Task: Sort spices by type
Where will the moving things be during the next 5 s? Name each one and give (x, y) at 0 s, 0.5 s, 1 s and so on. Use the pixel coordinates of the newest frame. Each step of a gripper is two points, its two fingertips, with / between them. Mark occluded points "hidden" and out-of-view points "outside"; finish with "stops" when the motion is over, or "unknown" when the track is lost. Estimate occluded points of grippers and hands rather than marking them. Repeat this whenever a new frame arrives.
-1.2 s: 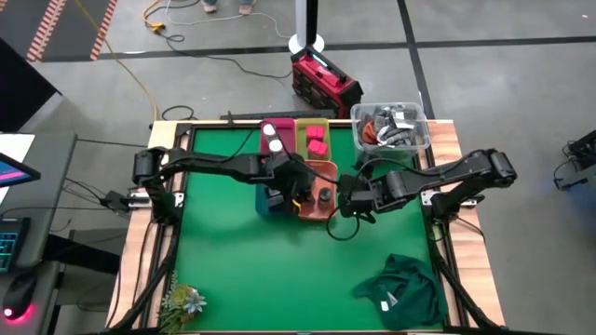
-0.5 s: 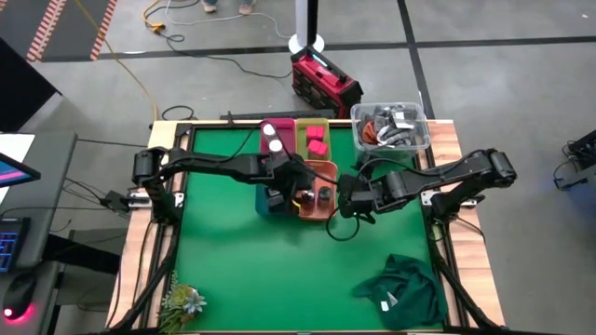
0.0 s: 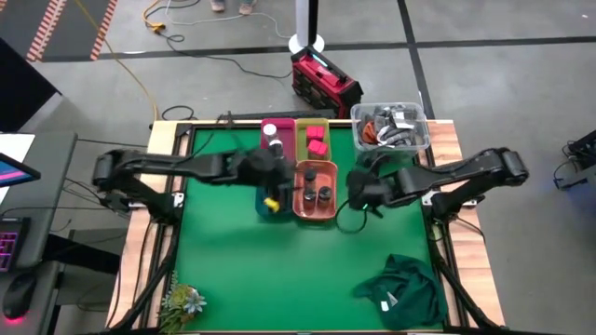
robot's left gripper: (302, 171)/(302, 188) (269, 183)/(271, 197) (248, 183)/(251, 197) (239, 188)/(241, 202) (241, 204)/(241, 218) (241, 202)/(240, 217) (240, 208)/(238, 224) (236, 226)/(232, 241) (233, 227)/(229, 242) (231, 231)/(226, 246) (231, 236)/(226, 250)
robot's right gripper: (351, 178)/(358, 162) (352, 191)/(357, 175) (365, 189)/(369, 175) (379, 186)/(381, 172) (374, 190)/(374, 178) stops

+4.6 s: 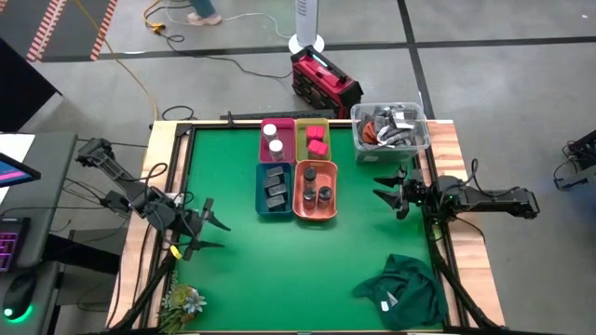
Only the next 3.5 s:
robot's left gripper: (230, 232)/(225, 247) (231, 238)/(225, 251) (226, 248)/(218, 261) stops

